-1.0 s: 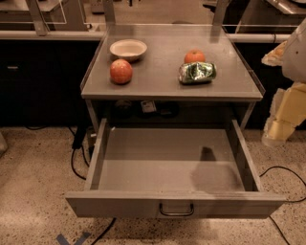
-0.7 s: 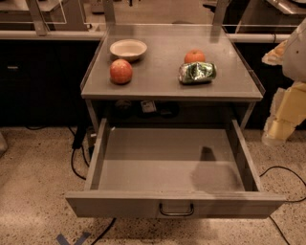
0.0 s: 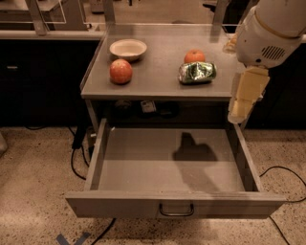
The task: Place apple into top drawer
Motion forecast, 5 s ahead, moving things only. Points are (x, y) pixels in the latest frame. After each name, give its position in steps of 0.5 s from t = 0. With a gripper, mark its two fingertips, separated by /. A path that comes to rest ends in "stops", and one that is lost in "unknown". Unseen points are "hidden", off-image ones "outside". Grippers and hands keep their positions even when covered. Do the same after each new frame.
robot gripper with yellow fingers: (235, 120)/(224, 49) (208, 108)/(195, 45) (198, 104)/(184, 44) (192, 100)/(178, 42) (181, 93)/(165, 39) (169, 85)/(152, 36) (161, 81)/(142, 34) (154, 79)/(135, 33) (148, 79)/(128, 35) (141, 82)/(118, 39) (132, 84)/(109, 40)

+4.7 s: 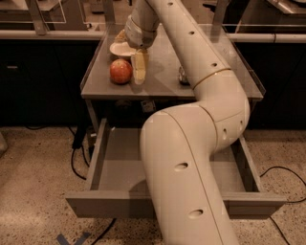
red apple: (121, 72) (121, 72) (121, 72) (120, 71) (120, 69) (130, 69) (159, 70) (172, 81) hidden hidden hidden
robot gripper with yellow fingers: (139, 82)/(115, 40) (129, 84)/(106, 41) (124, 85)/(104, 44) (120, 82)/(106, 51) (117, 78)/(107, 57) (116, 75)/(108, 61) (112, 69)/(110, 66) (112, 69)/(110, 66) (115, 73)/(109, 63) (122, 82)/(106, 50) (123, 81)/(99, 34)

